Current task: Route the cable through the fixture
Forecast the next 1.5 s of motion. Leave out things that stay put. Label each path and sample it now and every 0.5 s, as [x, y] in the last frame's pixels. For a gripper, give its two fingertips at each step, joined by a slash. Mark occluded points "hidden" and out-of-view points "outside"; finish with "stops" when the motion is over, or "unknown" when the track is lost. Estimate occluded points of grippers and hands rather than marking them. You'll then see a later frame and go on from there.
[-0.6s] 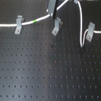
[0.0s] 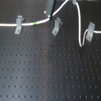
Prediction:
white cable: [61, 8] [54, 2] [50, 1] [52, 1]
robot gripper: [75, 4]/[76, 3] [62, 4]/[63, 2] [54, 3]/[55, 1] [55, 6]/[56, 4]

